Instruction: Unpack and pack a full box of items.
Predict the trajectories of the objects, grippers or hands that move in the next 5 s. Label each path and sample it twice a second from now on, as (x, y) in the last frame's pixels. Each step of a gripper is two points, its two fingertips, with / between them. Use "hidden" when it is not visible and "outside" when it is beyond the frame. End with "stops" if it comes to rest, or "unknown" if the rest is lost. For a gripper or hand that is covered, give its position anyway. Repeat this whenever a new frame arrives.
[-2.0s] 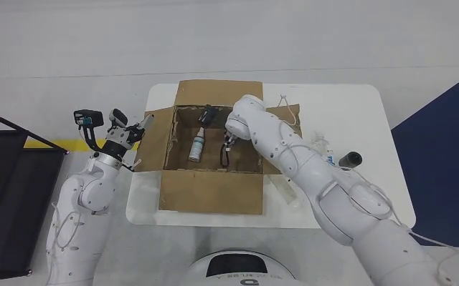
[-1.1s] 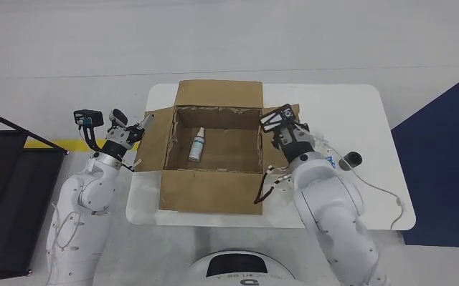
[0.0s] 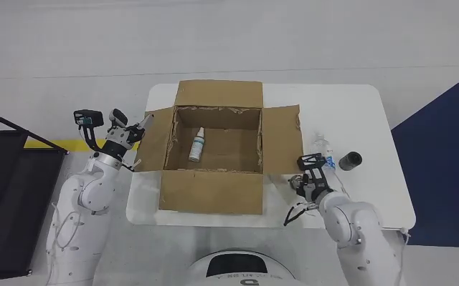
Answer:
round metal part: (297, 182) (305, 186) (311, 188) (311, 188) hidden hidden hidden hidden hidden hidden hidden
robot's right gripper: (298, 179)/(301, 179) (308, 184)/(312, 184) (304, 184)/(330, 186) (309, 145)/(346, 147) (231, 122)/(268, 95) (223, 124)/(265, 89) (223, 124)/(265, 89) (207, 137)/(237, 98) (192, 144)/(212, 109) (184, 148)/(200, 113) (187, 151)/(201, 117)

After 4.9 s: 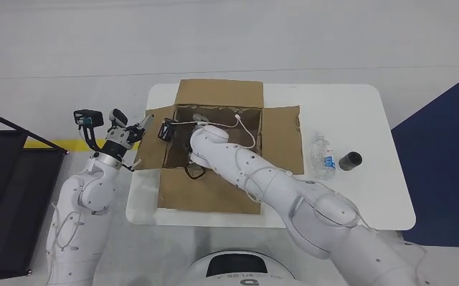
cardboard box: (217, 145) (225, 143) (227, 142) (229, 142) (230, 142) (230, 142) (230, 142) (233, 142) (235, 143) (238, 144) (239, 144)
robot's right gripper: (186, 150)/(200, 115) (198, 151)/(213, 118) (198, 144)/(220, 109) (208, 140)/(238, 107) (226, 144)/(261, 123) (232, 150)/(262, 140) (235, 153)/(260, 146) (238, 147)/(276, 140) (236, 149)/(272, 142) (235, 146)/(265, 140) (235, 146)/(265, 140)

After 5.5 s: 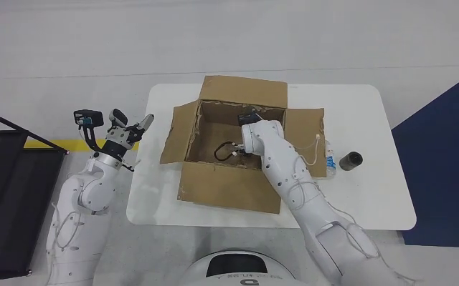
white spray bottle: hidden (255, 152) (255, 151) (259, 144) (285, 126) (327, 133) (366, 171) (369, 188) (355, 184) (350, 184) (349, 184)
robot's right gripper: (237, 154)/(273, 148) (238, 149)/(260, 144) (242, 153)/(262, 148) (245, 142)/(253, 139) (268, 112)/(280, 109) (296, 116)/(309, 115) (380, 176)/(389, 183) (364, 173)/(373, 179) (352, 175)/(362, 182) (350, 173)/(367, 187) (347, 170)/(381, 196)

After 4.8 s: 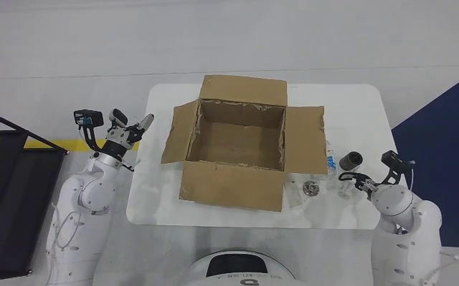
white spray bottle: (349, 184) (350, 184) (350, 184) (354, 181) (378, 145) (350, 127) (292, 131) (230, 139) (236, 142) (241, 145) (243, 147)
robot's right gripper: (347, 171)/(376, 193) (346, 172)/(381, 197) (340, 175)/(370, 192) (349, 183)/(358, 188) (382, 145)/(385, 150) (335, 125)/(339, 127) (261, 132)/(267, 131) (230, 144)/(236, 141) (210, 140)/(242, 125) (223, 137)/(260, 119) (351, 142)/(380, 169)

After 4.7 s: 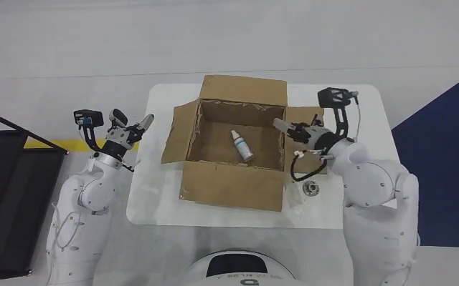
dark cylinder: hidden hidden hidden (351, 161) (351, 161) (354, 164) (369, 147) (338, 131) (274, 127) hidden hidden
robot's right gripper: (271, 121)/(309, 120) (354, 150)/(385, 180) (352, 156)/(378, 180) (357, 158)/(375, 176) (352, 156)/(367, 169) (359, 168)/(360, 169) (378, 161)/(379, 161) (324, 109)/(325, 110) (261, 123)/(262, 123) (259, 132)/(260, 131) (251, 134)/(258, 130)

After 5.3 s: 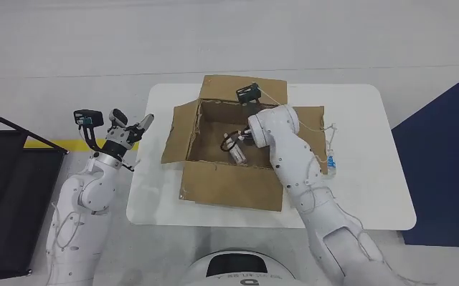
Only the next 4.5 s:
clear water bottle: (323, 157) (323, 157) (323, 157) (324, 157) (329, 159) (336, 159) (349, 146) (360, 118) (307, 130) (254, 142)
robot's right gripper: (252, 125)/(266, 120) (324, 127)/(353, 133) (318, 145)/(361, 156) (309, 154)/(349, 160) (315, 160)/(351, 169) (324, 159)/(343, 166) (343, 146)/(348, 150) (343, 101)/(349, 104) (253, 109)/(261, 107) (247, 142)/(254, 138)

